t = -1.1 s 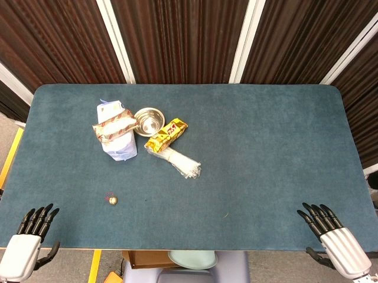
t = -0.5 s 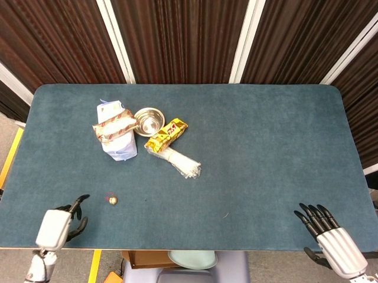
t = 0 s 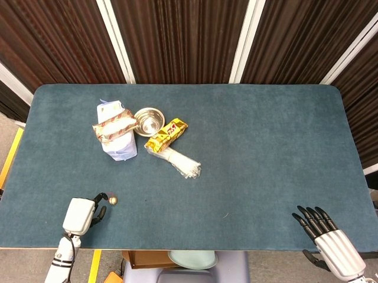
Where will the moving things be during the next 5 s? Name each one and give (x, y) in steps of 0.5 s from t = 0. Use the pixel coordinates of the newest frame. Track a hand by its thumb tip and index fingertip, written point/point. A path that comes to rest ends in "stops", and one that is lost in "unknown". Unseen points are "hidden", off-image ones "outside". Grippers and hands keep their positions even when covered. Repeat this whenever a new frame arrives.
left robot hand: (105, 206)/(107, 199) (109, 204)/(111, 198) (112, 202)/(114, 197) (112, 200)/(113, 197) (111, 200)/(112, 198) (111, 200)/(112, 197) (110, 200)/(111, 197) (111, 202)/(112, 199) (110, 201)/(111, 198) (109, 201)/(110, 197) (104, 207)/(107, 195)

